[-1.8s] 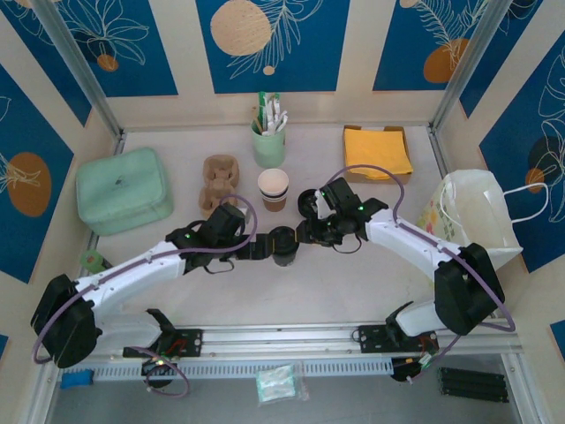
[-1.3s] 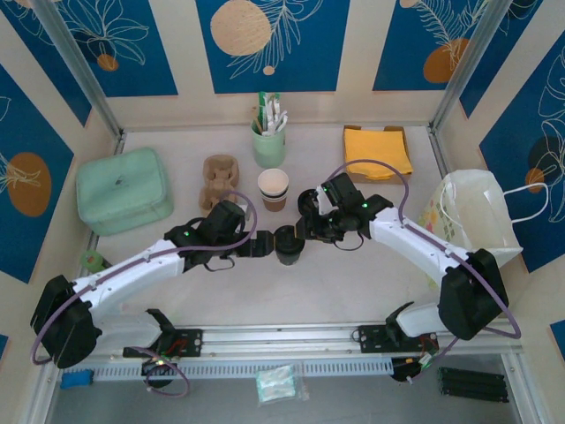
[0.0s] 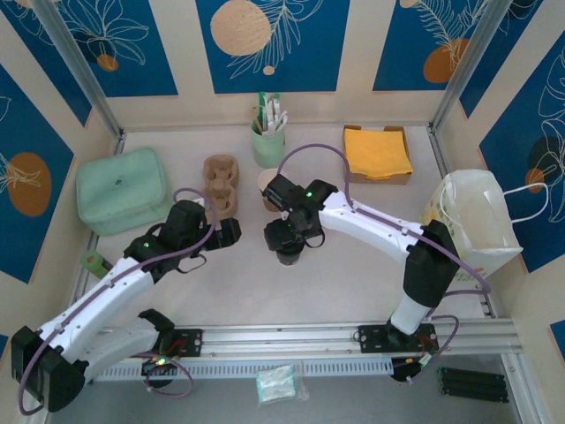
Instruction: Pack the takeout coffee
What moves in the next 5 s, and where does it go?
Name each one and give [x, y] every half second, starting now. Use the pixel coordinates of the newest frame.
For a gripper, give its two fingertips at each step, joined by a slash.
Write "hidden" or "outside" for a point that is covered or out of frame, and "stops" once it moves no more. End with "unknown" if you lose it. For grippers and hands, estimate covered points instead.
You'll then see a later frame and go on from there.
black lidded coffee cup: [289, 245] [289, 245] [297, 238] [326, 219] [352, 208] [354, 211] stops
robot's left gripper: [205, 234]/[234, 227] [204, 235]/[233, 228] [205, 235]/[233, 228] [207, 236]/[236, 230] [211, 238]/[239, 231] [212, 238]/[239, 231] [212, 236]/[240, 230] [213, 233]/[241, 226] [223, 224]/[251, 220] [264, 213]/[292, 217] [272, 210]/[299, 214]
robot's right gripper: [278, 243]/[305, 232] [280, 243]/[303, 234] [286, 240]/[305, 233] [325, 215]/[346, 213] [351, 202]/[371, 204] [346, 205]/[372, 206] [342, 204]/[374, 205] [343, 192]/[375, 195] [378, 152]/[415, 161] [426, 165]/[463, 181] [432, 188]/[451, 196]

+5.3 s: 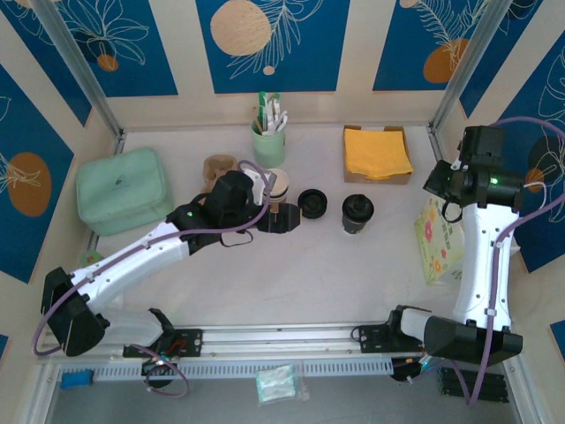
floral paper bag: [464, 226] [435, 203] [427, 184] [413, 190] [354, 205] [306, 211] [289, 217] [280, 225] [275, 226] stops
robot's left gripper: [273, 211]/[299, 215] [272, 213]/[300, 215] [274, 208]/[303, 211] [273, 209]/[301, 211] [257, 216]/[284, 216] [248, 235]/[274, 234] [237, 242]/[264, 241] [228, 246]/[255, 245] [217, 247]/[244, 246] [187, 234]/[216, 231] [207, 213]/[235, 210]
robot's right gripper: [444, 185]/[445, 186] [446, 168]/[446, 168] [459, 147]/[459, 148] [444, 138]/[445, 138] [376, 159]/[376, 159] [288, 182]/[289, 182] [274, 197]/[274, 197] [256, 213]/[266, 209] [244, 198]/[263, 190] [294, 167]/[319, 166] [300, 171]/[316, 173]

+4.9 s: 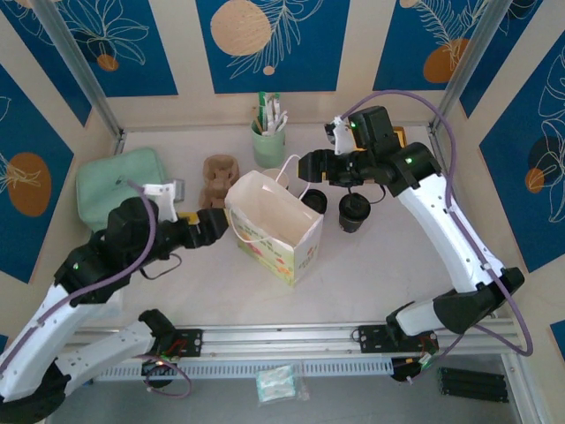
floral paper bag: [275, 226] [275, 226] [283, 224] [287, 225] [287, 225] [283, 223] [282, 223] [282, 223] [282, 223] [280, 222] [274, 221]
robot's left gripper: [198, 215]/[227, 212] [219, 215]/[245, 212] [232, 214]/[248, 213] [236, 207]/[252, 206] [231, 196]/[245, 195] [227, 187]/[243, 185] [224, 183]/[249, 181] [210, 175]/[238, 173] [182, 177]/[212, 171] [179, 211]/[202, 195] [189, 217]/[206, 203]
robot's right gripper: [300, 172]/[319, 174] [306, 166]/[308, 166] [326, 174]/[326, 174] [337, 183]/[337, 183] [343, 187]/[343, 187] [337, 195]/[337, 195] [330, 187]/[344, 194] [336, 173]/[362, 185] [350, 164]/[364, 178] [304, 221]/[317, 223] [243, 264]/[265, 256]

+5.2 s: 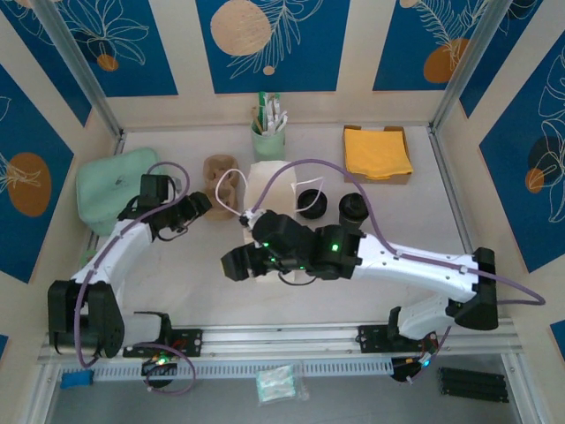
robot's left gripper: [194, 217]/[208, 205] [196, 214]/[210, 203] [197, 213]/[209, 204] [197, 212]/[209, 203] [198, 212]/[209, 203] [201, 211]/[209, 204] [203, 209]/[208, 205] [196, 189]/[208, 184] [213, 201]/[229, 201] [216, 207]/[232, 209] [218, 207]/[233, 209]
robot's right gripper: [227, 262]/[250, 251] [224, 261]/[248, 246] [252, 277]/[274, 264] [259, 270]/[281, 259] [264, 258]/[287, 250] [265, 261]/[286, 251] [261, 261]/[282, 251] [262, 262]/[283, 252] stops

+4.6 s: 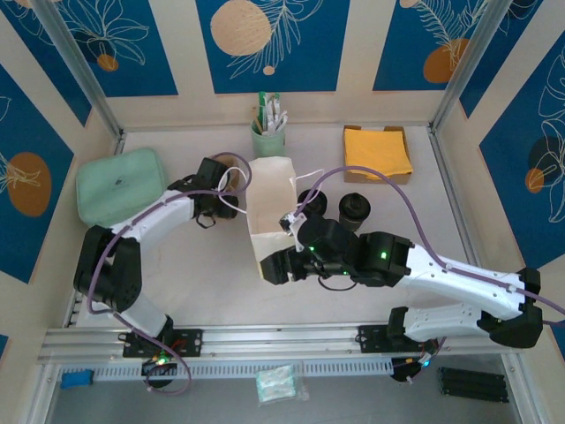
robot's left gripper: [217, 207]/[232, 209] [218, 207]/[234, 209] [220, 207]/[232, 209] [224, 199]/[229, 200] [218, 195]/[233, 197] [219, 202]/[234, 206] [220, 202]/[232, 206] [224, 203]/[229, 205] [226, 199]/[227, 200] [226, 193]/[226, 193] [223, 193]/[224, 193]

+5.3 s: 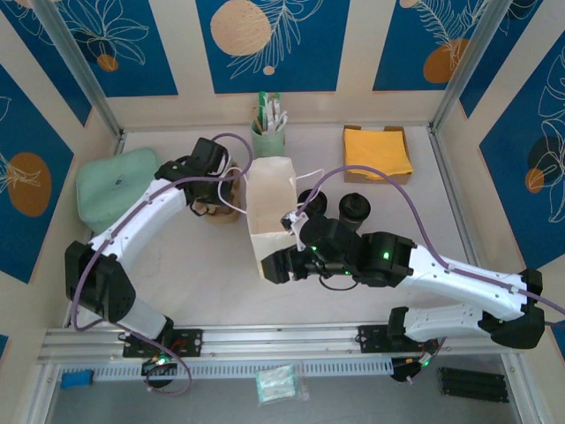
brown pulp cup carrier: [221, 190] [222, 190] [224, 191] [225, 191] [224, 191] [224, 191] [224, 191] [224, 190] [215, 187] [191, 183] [163, 150]
robot's left gripper: [219, 193]/[220, 194] [210, 196]/[211, 196] [217, 213]/[225, 215] [216, 212]/[233, 215] [219, 201]/[235, 204] [218, 192]/[232, 195] [219, 193]/[233, 195] [220, 193]/[231, 194] [214, 188]/[224, 189] [185, 182]/[195, 182] [155, 147]/[167, 147]
robot's right gripper: [265, 264]/[286, 254] [264, 263]/[286, 253] [263, 263]/[285, 253] [263, 263]/[285, 253] [263, 263]/[285, 253] [266, 262]/[288, 252] [268, 262]/[289, 252] [269, 260]/[290, 250] [274, 257]/[296, 247] [301, 233]/[323, 226] [317, 194]/[340, 195]

